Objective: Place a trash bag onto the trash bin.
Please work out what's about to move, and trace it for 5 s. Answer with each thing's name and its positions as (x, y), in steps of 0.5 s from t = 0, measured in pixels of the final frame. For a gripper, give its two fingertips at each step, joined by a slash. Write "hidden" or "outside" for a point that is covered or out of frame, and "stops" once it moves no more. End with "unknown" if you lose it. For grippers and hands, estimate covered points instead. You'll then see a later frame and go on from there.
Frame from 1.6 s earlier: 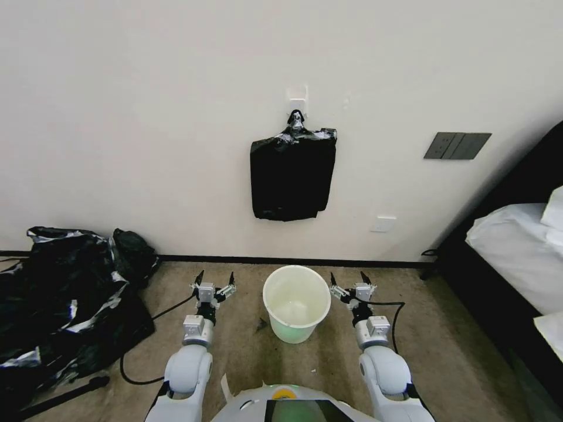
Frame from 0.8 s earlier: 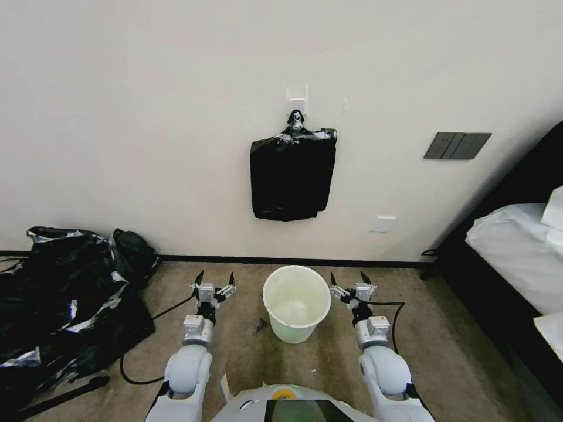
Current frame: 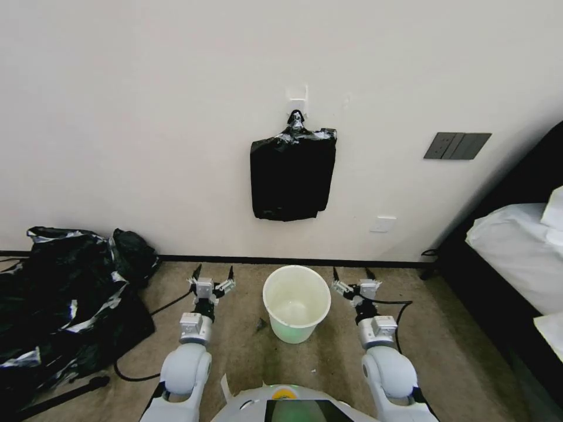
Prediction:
robot's left gripper: (202, 265)/(232, 266) (194, 242)/(230, 245) (193, 240)/(230, 244) (192, 237)/(229, 240) (191, 235)/(229, 239) stops
robot's right gripper: (365, 267)/(335, 268) (385, 252)/(349, 248) (364, 235)/(338, 226) (321, 176)/(318, 150) (296, 149)/(291, 119) (294, 137)/(290, 114) (292, 134)/(290, 120) (294, 137)/(294, 119) (296, 143)/(295, 116) (298, 137)/(298, 128) (297, 136)/(297, 136)

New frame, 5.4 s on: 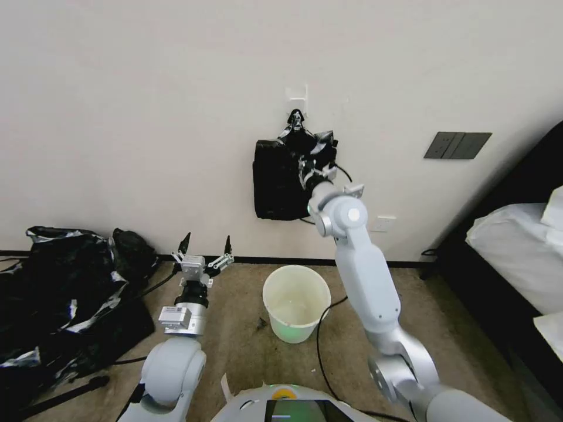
robot's left gripper: (190, 234)/(229, 236) (192, 234)/(230, 237) (195, 235)/(232, 238) (198, 229)/(236, 233) (200, 222)/(237, 228) (210, 209)/(246, 219) (234, 182)/(266, 198) (245, 172)/(274, 189) (249, 179)/(276, 192) (259, 180)/(275, 188) (268, 183)/(270, 184)
robot's right gripper: (297, 158)/(297, 158) (295, 190)/(295, 190) (288, 206)/(288, 206) (281, 224)/(281, 224) (277, 241)/(277, 241) (279, 219)/(279, 219) (275, 218)/(275, 218) (274, 218)/(274, 218) (276, 219)/(276, 219) (277, 220)/(277, 220) (284, 224)/(284, 223)

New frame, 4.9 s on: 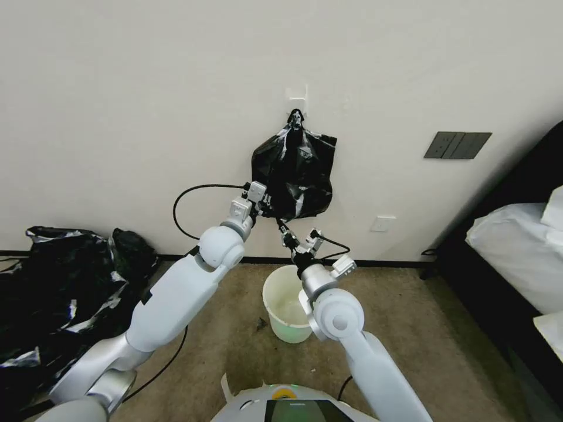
black plastic trash bag: (291, 178) (289, 176) (290, 177) (290, 177) (291, 177) (292, 182) (298, 207) (304, 233) (306, 252) (303, 257) (297, 254)
robot's left gripper: (267, 183)/(272, 185) (269, 181)/(269, 181) (271, 183)/(271, 183) (271, 184)/(271, 185) (271, 186)/(271, 186) (266, 188)/(266, 188) (267, 215)/(267, 215) (282, 238)/(282, 238) (284, 248)/(284, 248) (277, 248)/(277, 248) (274, 249)/(274, 249)
robot's right gripper: (281, 222)/(281, 222) (303, 227)/(292, 224) (337, 183)/(304, 190) (326, 183)/(298, 186) (319, 182)/(308, 182) (327, 181)/(327, 181) (343, 213)/(343, 213) (353, 226)/(352, 225) (342, 239)/(341, 238) (322, 244)/(322, 244) (318, 246)/(318, 246)

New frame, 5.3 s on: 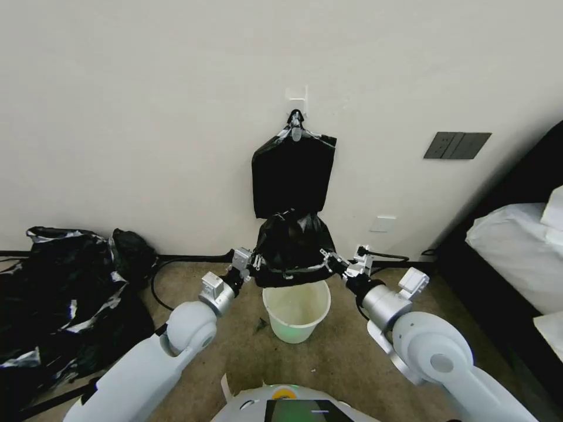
black plastic trash bag: (294, 251) (299, 264) (300, 271) (300, 277) (301, 283) (298, 287) (292, 303) (290, 310) (291, 308) (297, 302) (296, 310)
robot's left gripper: (268, 243)/(268, 243) (278, 259)/(278, 259) (285, 259)/(285, 259) (291, 255)/(291, 255) (292, 271)/(292, 271) (265, 288)/(265, 288) (256, 306)/(256, 306) (260, 309)/(260, 309) (264, 308)/(264, 308) (263, 305)/(263, 305) (261, 301)/(261, 301)
robot's right gripper: (317, 244)/(317, 244) (325, 262)/(325, 262) (317, 270)/(317, 269) (314, 271)/(314, 270) (323, 283)/(323, 283) (329, 299)/(329, 299) (329, 328)/(329, 328) (329, 328)/(329, 328) (330, 327)/(330, 327) (337, 320)/(337, 320) (338, 320)/(338, 320)

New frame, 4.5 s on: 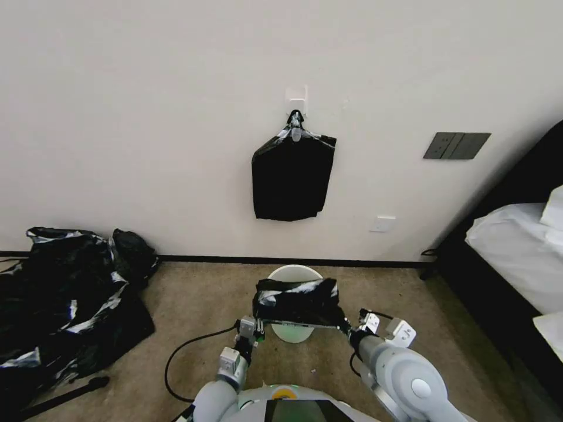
black plastic trash bag: (297, 302) (296, 310) (294, 315) (293, 316) (293, 312) (294, 309) (294, 310) (292, 311) (290, 312) (291, 314) (292, 316)
robot's left gripper: (263, 305)/(263, 305) (261, 301)/(261, 301) (265, 317)/(265, 317) (271, 314)/(271, 314) (268, 307)/(268, 307) (269, 304)/(269, 304) (274, 306)/(274, 306) (257, 307)/(271, 311) (245, 310)/(272, 321) (248, 300)/(277, 314) (221, 276)/(254, 282)
robot's right gripper: (337, 320)/(337, 320) (338, 320)/(338, 320) (332, 338)/(332, 337) (331, 332)/(331, 332) (334, 325)/(334, 325) (332, 323)/(332, 322) (331, 324)/(330, 324) (344, 335)/(331, 322) (356, 342)/(330, 319) (367, 315)/(340, 296) (348, 272)/(322, 265)

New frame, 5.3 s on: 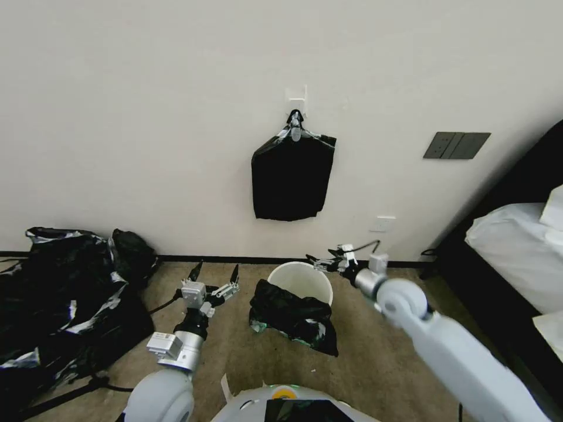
black plastic trash bag: (293, 317) (293, 317) (293, 316) (288, 307) (281, 296) (277, 288) (274, 294) (272, 300) stops
pale green trash bin: (299, 299) (299, 299) (299, 298) (300, 295) (302, 290) (302, 287) (301, 296) (297, 302) stops
robot's left gripper: (203, 262)/(237, 265) (188, 258)/(224, 258) (188, 257)/(224, 257) (188, 256)/(225, 256) (189, 258)/(226, 257) (190, 261)/(226, 259) (191, 262)/(227, 261) (191, 262)/(228, 261) (191, 262)/(228, 260) (146, 259)/(186, 255) (152, 262)/(190, 259)
robot's right gripper: (329, 250)/(307, 254) (319, 257)/(304, 268) (314, 260)/(303, 267) (309, 265)/(307, 266) (315, 264)/(314, 264) (328, 273)/(327, 272) (331, 286)/(330, 285) (327, 291)/(326, 290) (335, 291)/(324, 287) (329, 255)/(304, 254) (279, 264)/(253, 273)

